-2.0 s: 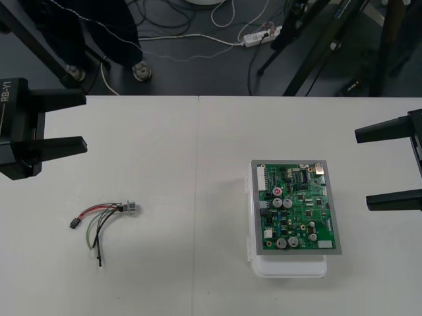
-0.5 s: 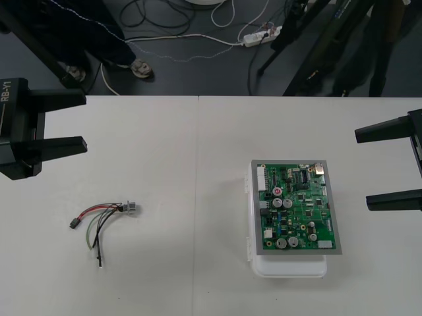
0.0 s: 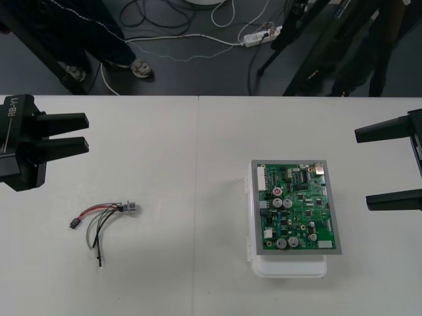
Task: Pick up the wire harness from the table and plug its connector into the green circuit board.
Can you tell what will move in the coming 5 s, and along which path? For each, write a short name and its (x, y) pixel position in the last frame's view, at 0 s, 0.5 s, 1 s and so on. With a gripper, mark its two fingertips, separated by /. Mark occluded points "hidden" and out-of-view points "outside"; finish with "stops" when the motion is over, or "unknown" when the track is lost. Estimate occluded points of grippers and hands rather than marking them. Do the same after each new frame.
robot's left gripper: (84, 144)/(85, 126) (81, 162)/(84, 120) (63, 183)/(75, 128) (47, 199)/(78, 148) (57, 201)/(99, 172) (75, 189)/(118, 193) (98, 171)/(120, 206) (112, 171)/(127, 209) (115, 175)/(128, 211) (114, 182)/(127, 216) (113, 188)/(127, 220)
robot's right gripper: (365, 196)/(355, 138) (365, 196)/(355, 138) (365, 196)/(355, 138) (364, 199)/(350, 141) (396, 199)/(371, 131) (377, 206)/(361, 136) (367, 208)/(354, 140) (370, 208)/(355, 139) stops

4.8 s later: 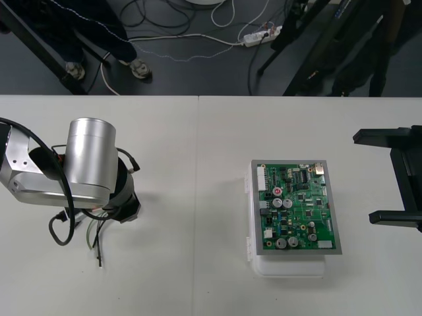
wire harness: (103, 223) (103, 223) (103, 223) (103, 223) (104, 222) (111, 218) (118, 213) (128, 199) (121, 185) (124, 171) (142, 161)
robot's left gripper: (113, 186)/(126, 218) (114, 191)/(127, 222) (116, 195)/(129, 225) (116, 195)/(129, 225) (121, 203)/(128, 218) (123, 204)/(127, 215) (133, 195)/(140, 205) (142, 174)/(151, 183) (126, 145)/(138, 151) (112, 132)/(126, 128) (113, 124)/(120, 110)
robot's right gripper: (371, 208)/(356, 138) (371, 208)/(356, 138) (371, 208)/(356, 138) (371, 208)/(356, 138) (371, 208)/(356, 138) (371, 208)/(356, 138) (371, 208)/(356, 138) (371, 208)/(356, 138) (371, 208)/(357, 138) (371, 208)/(357, 138) (367, 215)/(352, 145)

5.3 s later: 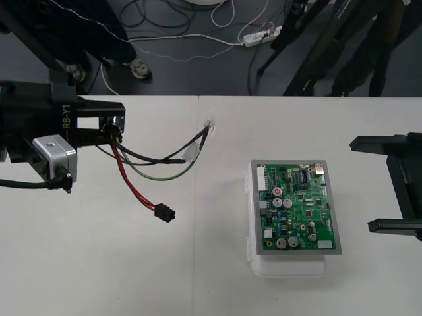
wire harness: (152, 159) (157, 162) (173, 181) (197, 201) (226, 216) (258, 232) (280, 252) (281, 249) (282, 246) (283, 247) (284, 251)
robot's left gripper: (119, 137)/(122, 117) (130, 169)/(130, 147) (151, 214)/(151, 191) (176, 244)/(177, 222) (202, 273)/(205, 252) (228, 301)/(233, 277) outside/(245, 311) outside/(249, 305) outside/(248, 300) outside/(249, 300) outside/(251, 304)
robot's right gripper: (371, 217)/(354, 145) (391, 209)/(363, 130) (387, 209)/(353, 120) (384, 198)/(350, 111) (382, 191)/(350, 107) (374, 188)/(343, 105) (356, 197)/(315, 113) (365, 209)/(311, 119) (353, 248)/(289, 157) (340, 245)/(293, 181) (320, 217)/(311, 206)

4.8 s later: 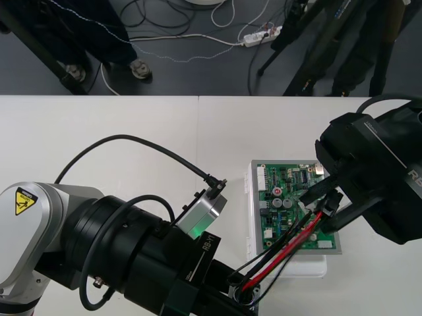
wire harness: (284, 251) (285, 250) (283, 237) (277, 231) (262, 186) (258, 173) (251, 163) (239, 170) (232, 176) stops
robot's left gripper: outside/(251, 304) outside/(251, 304) outside/(253, 284) (225, 283)/(230, 231) (212, 236)/(213, 192) (215, 215)/(213, 164) (221, 195)/(215, 139) (224, 190)/(219, 127) (226, 195)/(222, 131) (239, 209)/(235, 144) (243, 198)/(240, 149)
robot's right gripper: (321, 220)/(310, 203) (319, 215)/(311, 204) (319, 209)/(311, 198) (321, 222)/(313, 212) (305, 178)/(300, 169) (285, 149)/(284, 141) (272, 146)/(272, 138) (249, 158)/(249, 150) (245, 159)/(245, 152) stops

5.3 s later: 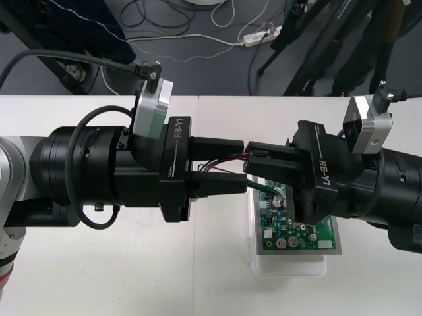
wire harness: (233, 177) (233, 177) (232, 181) (232, 180) (232, 179) (229, 178) (204, 170) (183, 174) (171, 192) (171, 199) (179, 209)
robot's left gripper: (242, 185)/(240, 159) (242, 180)/(241, 157) (243, 169)/(243, 159) (242, 164)/(242, 162) (242, 164)/(242, 162) (238, 163)/(238, 161) (211, 151)/(211, 149) (182, 159)/(182, 158) (169, 180)/(169, 179) (165, 189)/(165, 188) (177, 209)/(177, 208)
robot's right gripper: (245, 158)/(245, 150) (245, 158)/(245, 150) (247, 156)/(247, 148) (248, 157)/(248, 149) (248, 172)/(248, 136) (268, 204)/(264, 136) (322, 238)/(307, 175) (362, 240)/(345, 186) (376, 216)/(362, 169) (373, 214)/(365, 170) (357, 223)/(352, 180)

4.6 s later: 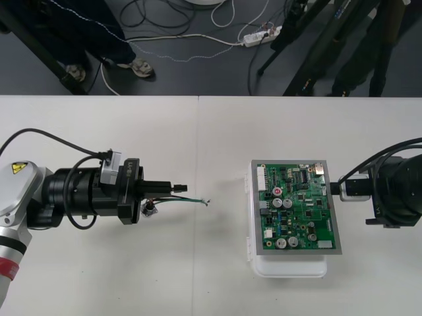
wire harness: (171, 200) (181, 211) (194, 212) (207, 212) (218, 213) (228, 215) (230, 214) (232, 214) (234, 214) stops
robot's left gripper: (167, 193)/(167, 192) (179, 210)/(179, 209) (198, 214)/(198, 213) (210, 213)/(210, 212) (215, 214)/(215, 212) (227, 217)/(227, 216) (230, 215)/(230, 213) (233, 216)/(233, 215) (235, 219)/(235, 217) (239, 215)/(239, 213) (240, 219)/(240, 217)
robot's right gripper: (368, 215)/(361, 172) (356, 223)/(351, 181) (342, 226)/(336, 184) (336, 227)/(331, 186) (334, 226)/(329, 185) stops

